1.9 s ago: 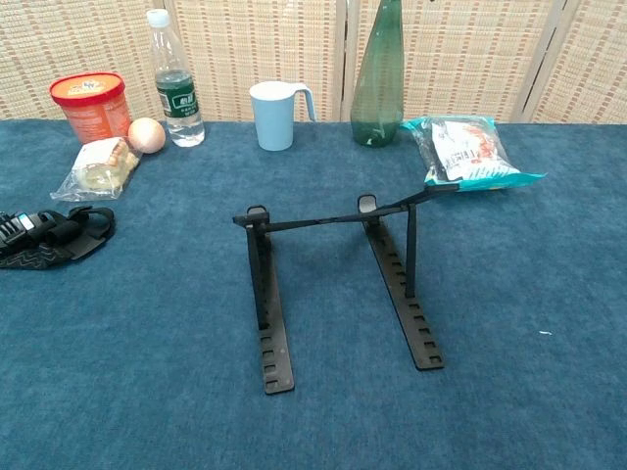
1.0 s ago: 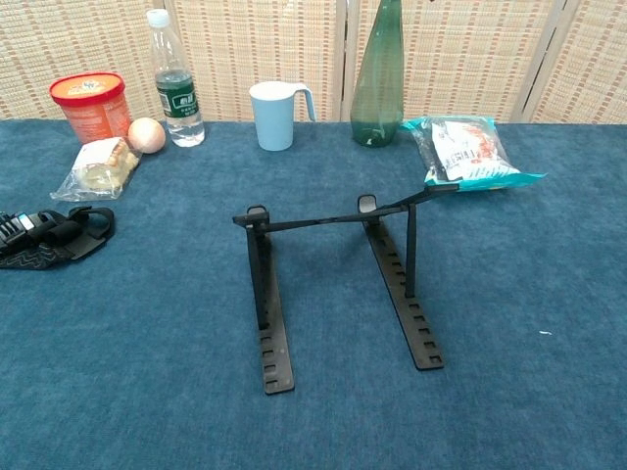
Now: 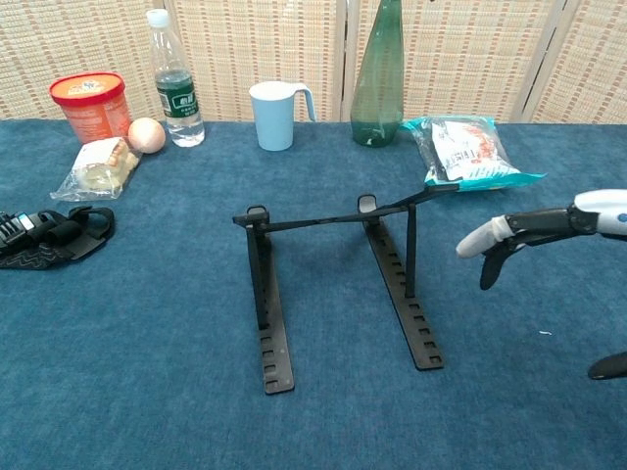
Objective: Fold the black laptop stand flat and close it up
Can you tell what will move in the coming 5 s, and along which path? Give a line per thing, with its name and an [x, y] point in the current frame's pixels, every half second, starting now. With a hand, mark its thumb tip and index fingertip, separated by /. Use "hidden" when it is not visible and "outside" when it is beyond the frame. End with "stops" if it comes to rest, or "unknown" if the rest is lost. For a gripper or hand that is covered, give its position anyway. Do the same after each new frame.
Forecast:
black folding laptop stand: [340, 280] [339, 275] [332, 236] [328, 217] stops
right robot hand: [590, 373]/[458, 252] [471, 313]/[375, 210] [414, 236]/[348, 124] [373, 190]/[332, 94] [390, 211]/[341, 111] [411, 249]/[364, 161] [407, 248]/[370, 170] [398, 238]/[367, 167] [399, 237]/[368, 163] [400, 201]/[337, 102] [322, 197]/[251, 86]

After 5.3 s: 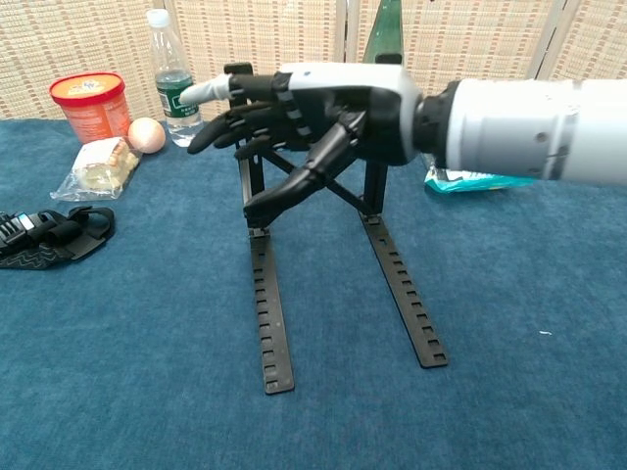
black folding laptop stand: [328, 216] [328, 216] [328, 216] [327, 215] [327, 215] [327, 215] [327, 215] [329, 224] [338, 271] [340, 291] [340, 292]
right robot hand: [245, 211]/[180, 99] [204, 247]/[168, 156] [203, 242]/[183, 162] [210, 216]/[190, 137] [289, 133]/[250, 70] [440, 22]/[391, 0] [437, 65]/[401, 4] [434, 103]/[380, 17] [534, 128]/[412, 17] [568, 177]/[442, 34] [532, 259]/[408, 132]
left robot hand: outside outside outside outside outside outside outside outside outside [0, 171]/[37, 95] [99, 203]/[145, 126]

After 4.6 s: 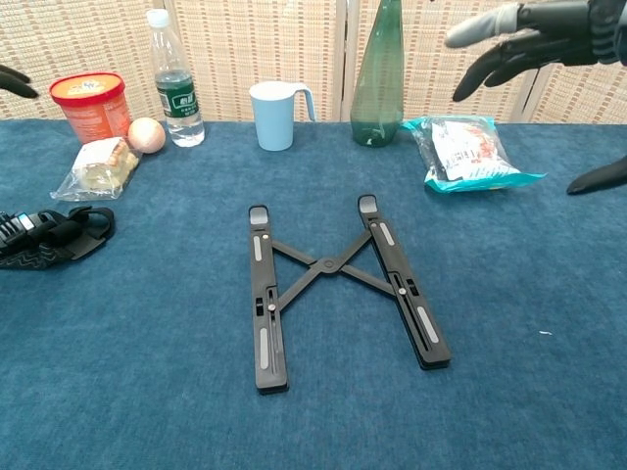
black folding laptop stand: [340, 292] [340, 292] [340, 292] [340, 292] [340, 292] [340, 292] [340, 292] [338, 292] [333, 290] [324, 288] [312, 285]
right robot hand: [569, 189]/[446, 40] [522, 276]/[399, 155] [503, 282]/[392, 175] [481, 291]/[381, 199] [457, 314]/[357, 230] [446, 316]/[349, 235] [439, 321]/[344, 239] [432, 316]/[336, 234] [426, 315]/[330, 232] [405, 310]/[308, 224] [377, 304]/[281, 214]
left robot hand: [0, 171]/[37, 95] [123, 211]/[171, 134] [172, 228]/[216, 157] [213, 244]/[253, 176] [220, 249]/[258, 181] [224, 250]/[260, 184] [232, 257]/[266, 190] [241, 260]/[274, 194] [246, 259]/[279, 194] [250, 258]/[284, 195] [253, 257]/[287, 196]

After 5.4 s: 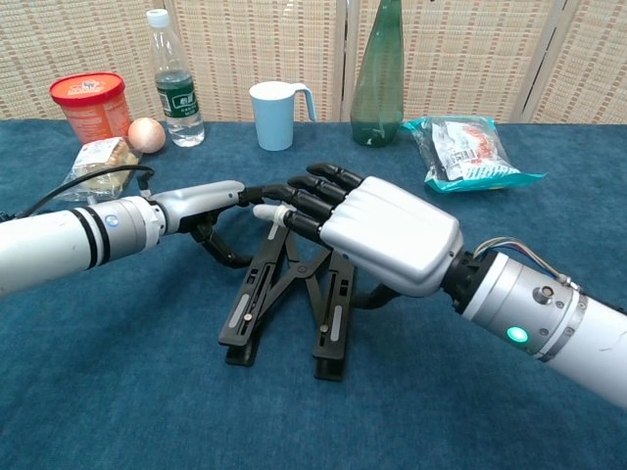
right robot hand: [351, 301]/[254, 211] [348, 298]/[252, 205] [369, 325]/[250, 233] [367, 326]/[238, 267] [357, 331]/[235, 289] [347, 326]/[227, 289] [338, 326]/[219, 290] [328, 324]/[213, 288] [318, 319]/[229, 289] [313, 308]/[230, 278] [342, 270]/[241, 209]
left robot hand: [252, 260]/[287, 197] [243, 257]/[273, 186] [182, 214]/[211, 147] [160, 202]/[185, 135] [151, 201]/[173, 134] [147, 199]/[168, 134] [147, 198]/[166, 132] [147, 197]/[166, 131] [149, 199]/[169, 132] [153, 199]/[174, 132] [149, 189]/[171, 120]

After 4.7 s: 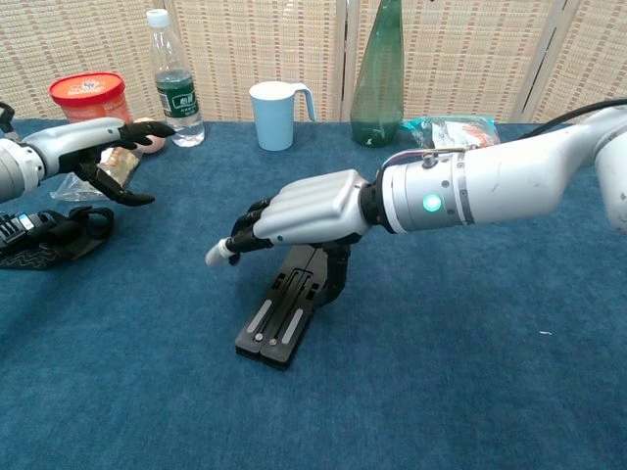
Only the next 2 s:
right robot hand: [315, 305]/[208, 261] [360, 248]/[264, 174] [533, 181]/[468, 78] outside outside
left robot hand: [155, 199]/[175, 132] [145, 183]/[168, 112] [72, 159]/[90, 76] outside outside

